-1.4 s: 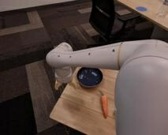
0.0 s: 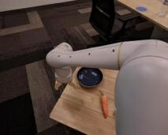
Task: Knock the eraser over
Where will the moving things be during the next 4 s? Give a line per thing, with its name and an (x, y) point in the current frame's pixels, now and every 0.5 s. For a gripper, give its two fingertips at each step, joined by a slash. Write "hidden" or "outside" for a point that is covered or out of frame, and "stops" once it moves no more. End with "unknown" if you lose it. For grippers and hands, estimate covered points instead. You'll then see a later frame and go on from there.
robot's right gripper: (59, 90)/(75, 88) (63, 90)/(79, 89) (74, 89)/(90, 88) (84, 90)/(101, 89) (85, 90)/(101, 89) (95, 95)/(111, 96) (115, 102)/(133, 104) (125, 106)/(143, 109) (131, 105)/(150, 108)

